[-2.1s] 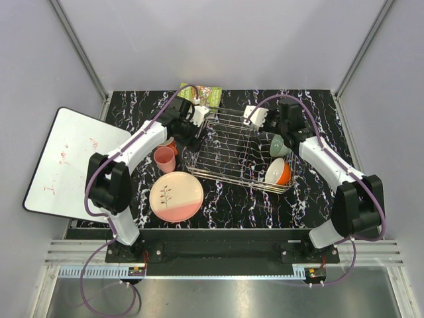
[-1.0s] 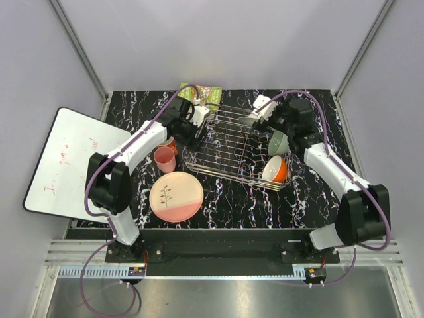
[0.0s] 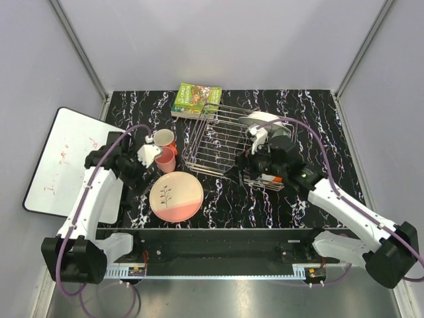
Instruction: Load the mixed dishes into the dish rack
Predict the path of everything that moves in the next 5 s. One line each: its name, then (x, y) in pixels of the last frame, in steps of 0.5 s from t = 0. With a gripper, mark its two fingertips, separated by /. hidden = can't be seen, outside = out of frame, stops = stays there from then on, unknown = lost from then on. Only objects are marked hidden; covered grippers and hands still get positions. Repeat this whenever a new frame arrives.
cream and pink plate: (176, 197) (176, 197) (176, 197) (178, 198) (182, 201) (183, 202) (183, 202) (183, 202) (184, 203) (186, 204) (188, 205)
pink cup: (165, 159) (166, 159) (166, 159) (171, 159) (180, 157) (179, 159) (179, 159) stops
robot's left gripper: (132, 174)/(148, 190) (142, 184)/(156, 197) (145, 181)/(158, 193) (158, 181)/(169, 194) (167, 183)/(178, 196) (164, 180)/(175, 194) (154, 186)/(166, 198) (155, 190)/(167, 201) (163, 193)/(170, 201) (166, 197)/(167, 199) (169, 186)/(169, 187)
robot's right gripper: (224, 174)/(239, 163) (212, 197)/(225, 184) (223, 200)/(240, 190) (236, 190)/(257, 185) (228, 197)/(245, 191) (218, 205)/(231, 200) (213, 207)/(225, 200) (208, 206)/(220, 199) (204, 205)/(216, 199) stops

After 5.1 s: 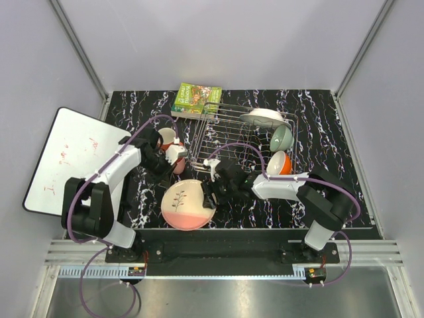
cream and pink plate: (189, 205) (187, 207) (184, 209) (188, 214) (187, 212) stops
robot's left gripper: (169, 187)/(169, 187) (168, 189)/(171, 193) (162, 195)/(168, 202) (160, 193)/(170, 203) (166, 183)/(176, 193) (166, 188)/(175, 197) (163, 195)/(171, 204) (167, 198)/(170, 201) (168, 197)/(168, 198) (167, 194)/(167, 195) (168, 193)/(168, 193)
robot's right gripper: (204, 206)/(215, 198) (204, 202)/(213, 196) (210, 199)/(210, 199) (212, 199)/(212, 199) (205, 188)/(205, 188) (206, 187)/(207, 187) (213, 197)/(215, 195) (215, 199)/(216, 198) (213, 203)/(216, 200) (208, 203)/(216, 196) (205, 204)/(215, 195)

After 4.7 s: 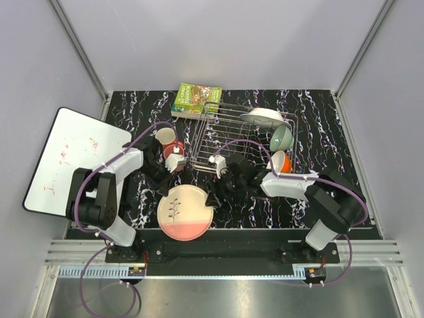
cream and pink plate: (185, 213) (185, 212) (187, 212) (188, 212) (187, 211) (187, 211) (191, 206) (205, 187) (223, 159) (247, 135) (256, 133)
robot's left gripper: (167, 194)/(167, 195) (168, 193)/(168, 193) (173, 190)/(173, 190) (176, 188)/(177, 188) (176, 187)/(177, 187) (174, 186)/(175, 188) (160, 149)/(173, 163) (153, 141)/(168, 151) (154, 143)/(169, 152) stops
robot's right gripper: (207, 204)/(216, 194) (205, 204)/(214, 194) (201, 201)/(208, 194) (202, 199)/(205, 194) (201, 198)/(203, 196) (200, 197)/(201, 196) (204, 196)/(205, 195) (212, 172)/(213, 170) (230, 147)/(231, 144) (250, 120)/(252, 118) (257, 120)/(259, 117)

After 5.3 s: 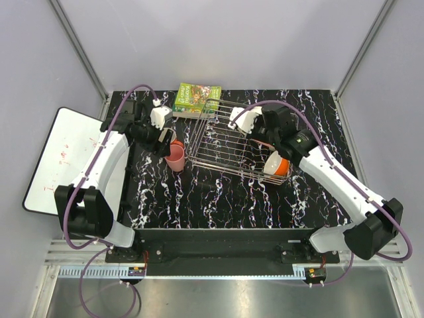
cream and pink plate: (257, 136) (256, 137) (254, 137) (257, 139) (261, 142) (264, 143) (261, 147) stops
robot's left gripper: (156, 145)/(170, 154) (156, 146)/(170, 154) (157, 147)/(170, 156) (157, 147)/(170, 156) (157, 147)/(170, 156) (157, 147)/(171, 156) (170, 145)/(183, 153) (170, 145)/(183, 154) (169, 145)/(181, 154) (162, 136)/(175, 145) (146, 133)/(161, 142)
robot's right gripper: (259, 126)/(260, 123) (255, 125)/(256, 123) (246, 123)/(247, 121) (249, 127)/(250, 125) (254, 133)/(256, 131) (257, 137)/(258, 134) (254, 142)/(255, 139) (251, 145)/(252, 140) (251, 149)/(259, 127) (239, 140)/(257, 121) (200, 160)/(213, 147)

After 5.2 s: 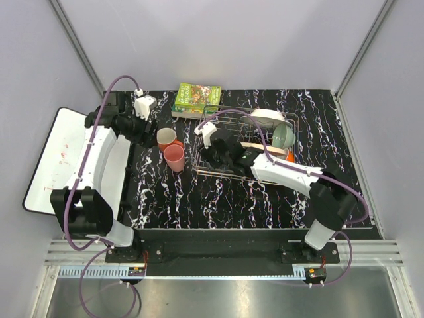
wire dish rack: (245, 146) (246, 146) (247, 151) (248, 157) stops
cream and pink plate: (260, 148) (261, 149) (263, 154) (264, 161) stops
orange mug: (169, 140) (169, 140) (169, 140) (169, 140) (168, 140) (168, 140) (168, 142) (173, 130) (180, 118) (183, 111) (185, 112)
pink cup: (174, 158) (174, 158) (174, 158) (174, 158) (174, 158) (174, 158) (161, 189) (143, 224) (137, 220) stops
white deep plate: (266, 119) (266, 119) (264, 123) (262, 127) stops
orange and white bowl: (282, 164) (283, 164) (285, 166) (288, 168) (289, 169) (289, 169) stops
robot's left gripper: (141, 136)/(157, 144) (142, 137)/(158, 145) (143, 138)/(158, 146) (145, 135)/(161, 141) (148, 131)/(162, 135) (155, 138)/(161, 139) (160, 142)/(162, 142) (169, 129)/(170, 129) (179, 116)/(180, 116) (183, 109)/(183, 109) (186, 108)/(186, 108)
robot's right gripper: (205, 159)/(211, 153) (211, 162)/(212, 161) (222, 175)/(223, 175) (208, 185)/(208, 185) (205, 187)/(223, 175) (200, 170)/(219, 156) (198, 153)/(220, 141) (197, 142)/(218, 136) (213, 111)/(216, 124) (210, 112)/(205, 127) (202, 107)/(198, 122)

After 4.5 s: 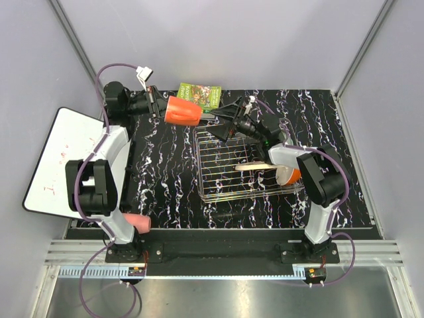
orange mug: (183, 111) (185, 112) (188, 113) (189, 113) (188, 115) (196, 125) (204, 134) (208, 141) (212, 146) stops
robot's left gripper: (183, 110)/(183, 110) (186, 108)/(185, 108) (189, 112)/(189, 112) (191, 112)/(191, 111) (190, 118)/(191, 118) (177, 121)/(182, 120) (146, 129)/(155, 131) (136, 149)/(149, 155) (124, 160)/(138, 172) (114, 176)/(126, 192) (117, 178)/(128, 194)
robot's right gripper: (210, 112)/(206, 128) (202, 107)/(198, 121) (193, 108)/(191, 123) (188, 110)/(188, 122) (186, 114)/(188, 125) (191, 123)/(201, 128) (203, 128)/(219, 130) (205, 147)/(222, 142) (204, 145)/(220, 139) (207, 148)/(222, 141) (209, 149)/(225, 141)

